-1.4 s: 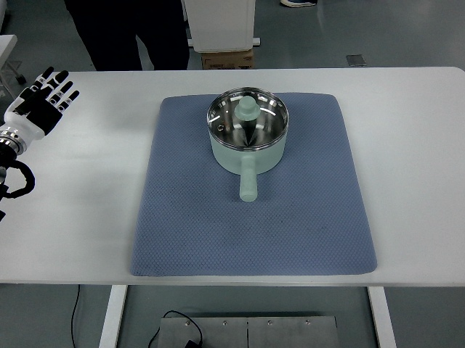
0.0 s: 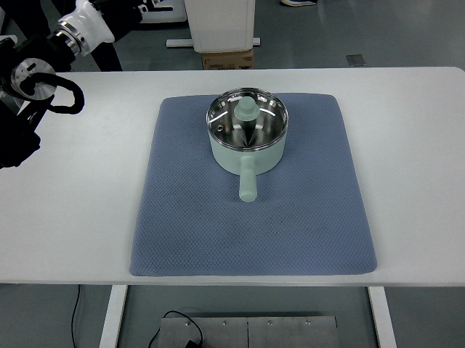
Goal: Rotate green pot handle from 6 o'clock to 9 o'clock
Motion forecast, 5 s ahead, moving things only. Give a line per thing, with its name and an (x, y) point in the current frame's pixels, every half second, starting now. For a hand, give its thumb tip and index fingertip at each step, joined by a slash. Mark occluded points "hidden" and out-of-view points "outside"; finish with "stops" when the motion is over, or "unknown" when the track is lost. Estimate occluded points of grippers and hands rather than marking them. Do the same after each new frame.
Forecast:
green pot with glass lid: (248, 136) (248, 136) (248, 136) (248, 136) (247, 136) (245, 136) (243, 134) (241, 134) (239, 133) stops
black and white robot hand: outside outside outside (274, 204)/(312, 154) (260, 209)/(296, 162) (244, 227)/(285, 181) (222, 212)/(260, 167) (205, 208)/(242, 162) (187, 197)/(221, 151) (175, 185)/(205, 140) (172, 178)/(201, 132)

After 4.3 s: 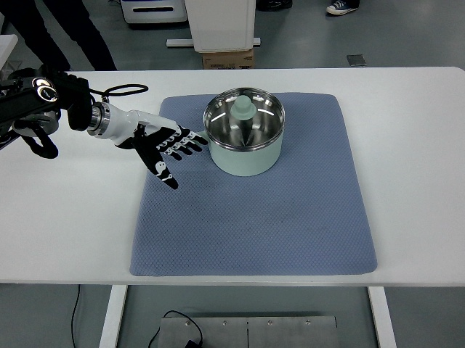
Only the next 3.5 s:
black and white robot hand: (176, 188)/(207, 143) (173, 181)/(203, 135) (171, 173)/(199, 128) (183, 175)/(216, 128) (200, 123)/(229, 73) (160, 57)/(183, 21) (85, 17)/(102, 5) (48, 39)/(39, 28)

